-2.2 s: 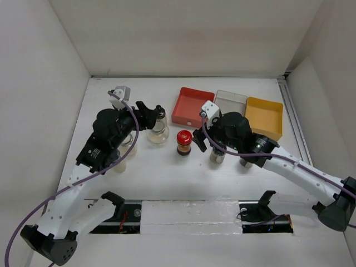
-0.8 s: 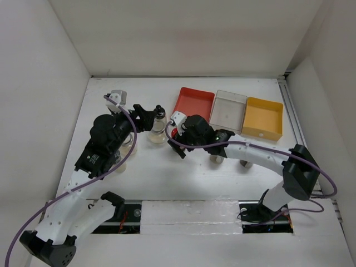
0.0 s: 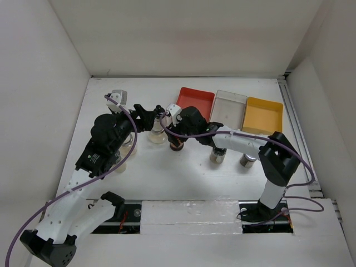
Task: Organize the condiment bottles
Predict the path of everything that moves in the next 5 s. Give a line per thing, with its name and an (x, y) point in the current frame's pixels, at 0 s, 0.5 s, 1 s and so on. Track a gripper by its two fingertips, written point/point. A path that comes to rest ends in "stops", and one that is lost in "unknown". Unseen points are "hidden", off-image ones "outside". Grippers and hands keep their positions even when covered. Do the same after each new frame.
red-lidded sauce jar: (177, 139) (188, 104) (189, 97) stops
white-lidded dark jar: (249, 157) (249, 157) (249, 157) (249, 157) (249, 157) (249, 157) (249, 157) (249, 157) (249, 157) (249, 158) (248, 137)
robot's left gripper: (139, 111)/(154, 111) (139, 110)/(154, 111) (138, 111)/(153, 112) (139, 111)/(154, 112) (140, 112)/(155, 113) (140, 112)/(155, 113) (132, 110)/(147, 109) (125, 110)/(142, 107) (126, 112)/(144, 108) (128, 112)/(146, 108) (130, 112)/(149, 109)
robot's right gripper: (169, 140)/(178, 130) (181, 107)/(192, 98) (180, 92)/(191, 85) (180, 92)/(190, 86) (181, 93)/(192, 87) (181, 84)/(195, 77) (178, 98)/(180, 96) (177, 132)/(188, 119) (244, 130)/(265, 133) (244, 149)/(262, 153) (245, 152)/(259, 154)

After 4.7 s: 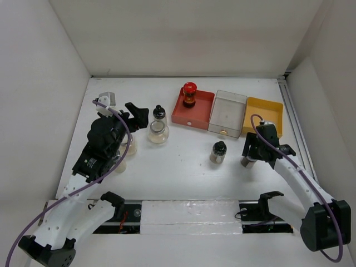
white-lidded dark jar: (250, 158) (246, 122) (225, 99) (207, 100) (203, 103) stops
round glass jar: (159, 132) (159, 132) (159, 132) (159, 132) (159, 132) (159, 132) (159, 132) (159, 132) (159, 132) (173, 128) (202, 112)
robot's left gripper: (128, 112)/(147, 109) (131, 112)/(149, 109) (132, 113)/(150, 110) (133, 113)/(152, 110) (134, 112)/(152, 110) (126, 111)/(145, 109) (109, 114)/(127, 110) (112, 114)/(130, 109) (117, 113)/(135, 109) stops
robot's right gripper: (245, 152)/(258, 155) (244, 124)/(258, 125) (204, 92)/(216, 89) (197, 97)/(208, 94) (195, 101)/(207, 96) (190, 94)/(204, 87) (147, 138)/(157, 122) (153, 134)/(164, 121) (152, 132)/(162, 122) (163, 130)/(173, 119) (214, 87)/(229, 82)

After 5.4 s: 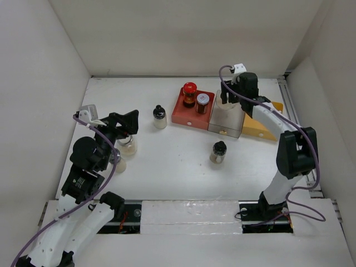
round glass jar: (127, 144) (127, 144) (127, 144) (127, 144) (127, 144) (127, 144) (126, 142) (124, 141) (122, 141) (129, 142) (149, 133)
robot's left gripper: (118, 113)/(137, 110) (119, 113)/(137, 110) (120, 113)/(138, 110) (120, 113)/(138, 110) (105, 116)/(123, 110) (95, 118)/(112, 111) (99, 117)/(116, 110) (102, 117)/(119, 110) (105, 116)/(122, 110) stops
robot's right gripper: (222, 95)/(235, 92) (225, 95)/(238, 93) (227, 96)/(239, 93) (226, 96)/(241, 92) (171, 99)/(174, 95) (129, 145)/(134, 129) (124, 145)/(128, 129) (119, 147)/(122, 131) (114, 143)/(118, 128) (117, 141)/(121, 129) (140, 143)/(145, 129)

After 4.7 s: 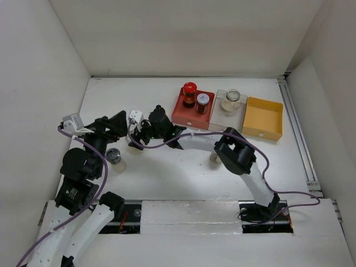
round glass jar: (135, 143) (160, 125) (203, 108) (224, 114) (224, 118) stops
shaker with flat gray lid: (116, 160) (116, 160) (116, 160) (116, 160) (116, 160) (116, 160) (116, 160) (116, 160) (119, 155) (141, 128) (197, 106)
robot's left gripper: (106, 116)/(124, 110) (108, 115)/(125, 110) (108, 115)/(126, 110) (110, 115)/(127, 110) (111, 114)/(131, 109) (112, 114)/(131, 109) (105, 115)/(118, 110) (102, 116)/(120, 109) (103, 116)/(121, 110) (99, 117)/(117, 110) (109, 114)/(127, 109)
robot's right gripper: (128, 144)/(133, 132) (154, 125)/(162, 112) (213, 94)/(228, 93) (221, 106)/(235, 106) (219, 109)/(235, 111) (201, 104)/(219, 100) (131, 151)/(138, 135) (118, 168)/(120, 150) (109, 163)/(110, 149) (124, 155)/(125, 143) (215, 81)/(227, 76)

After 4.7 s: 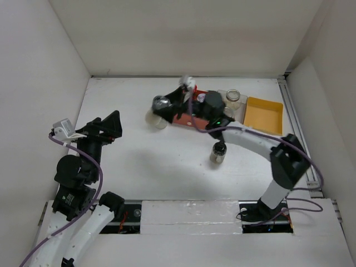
shaker with flat gray lid: (157, 110) (235, 102) (259, 103) (256, 104) hidden (256, 103) stops
black-capped bottle of white powder: (160, 117) (160, 117) (160, 117) (160, 117) (160, 117) (160, 117) (159, 117) (160, 118) (219, 86) (269, 90) (274, 106)
robot's left gripper: (99, 117)/(117, 110) (113, 114)/(132, 110) (116, 113)/(134, 109) (116, 113)/(135, 109) (117, 113)/(136, 109) (116, 112)/(130, 109) (115, 113)/(132, 109) stops
robot's right gripper: (153, 111)/(158, 100) (250, 86)/(262, 87) (257, 96)/(268, 99) (254, 94)/(266, 96) (253, 82)/(269, 84) (165, 103)/(177, 94) (154, 114)/(165, 104) (152, 118)/(160, 110) (186, 90)/(197, 82) (274, 86)/(287, 91) (271, 101)/(282, 106)

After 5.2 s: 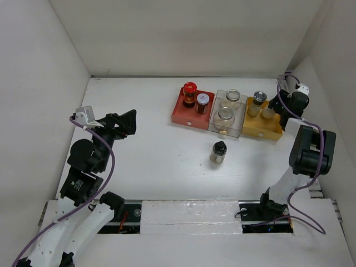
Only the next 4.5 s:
black-capped bottle of brown spice: (218, 152) (218, 152) (218, 152) (218, 152) (217, 152) (235, 126) (261, 114) (258, 118) stops
robot's left gripper: (117, 113)/(134, 109) (117, 113)/(135, 109) (121, 112)/(132, 110) (118, 112)/(135, 110) (119, 112)/(136, 110) (124, 112)/(144, 110) (134, 114)/(154, 114) (136, 114)/(156, 115) (136, 114)/(155, 115) (132, 113)/(152, 114)
robot's right gripper: (271, 101)/(282, 106) (271, 93)/(286, 100) (234, 106)/(247, 106) (210, 153)/(225, 145) (213, 153)/(226, 148) (236, 119)/(250, 118) (259, 111)/(272, 114) (255, 117)/(268, 121) (260, 101)/(279, 107) (197, 127)/(212, 114)

